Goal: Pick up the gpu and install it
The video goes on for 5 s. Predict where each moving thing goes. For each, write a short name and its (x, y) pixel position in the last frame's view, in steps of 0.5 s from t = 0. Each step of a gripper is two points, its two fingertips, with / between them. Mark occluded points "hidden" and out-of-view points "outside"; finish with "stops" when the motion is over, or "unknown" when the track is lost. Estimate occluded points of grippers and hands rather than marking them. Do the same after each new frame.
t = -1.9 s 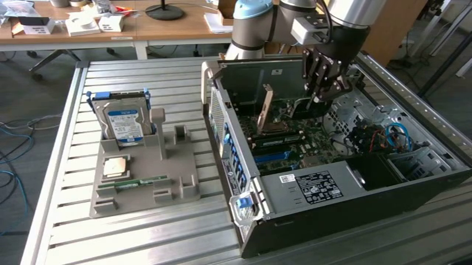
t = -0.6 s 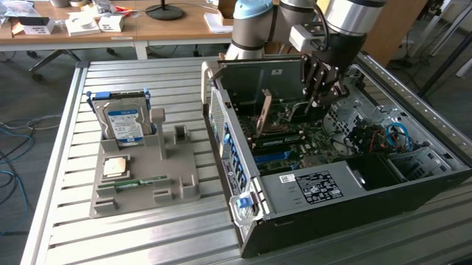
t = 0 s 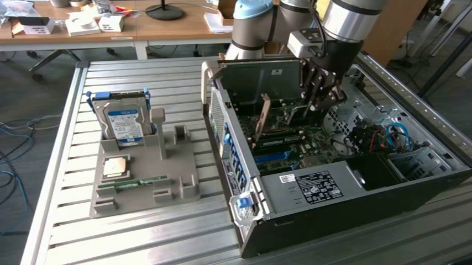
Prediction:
graphics card with metal bracket: (290, 120) (289, 121) (289, 122) (288, 124) (288, 125) (288, 126) (288, 127) (288, 128) stops
robot gripper: (304, 116)/(302, 113) (303, 117)/(302, 114) (303, 119)/(301, 115) (302, 120)/(301, 116) (302, 121)/(301, 117) (302, 122)/(300, 118) (302, 123)/(300, 120) (302, 125)/(300, 121) stops

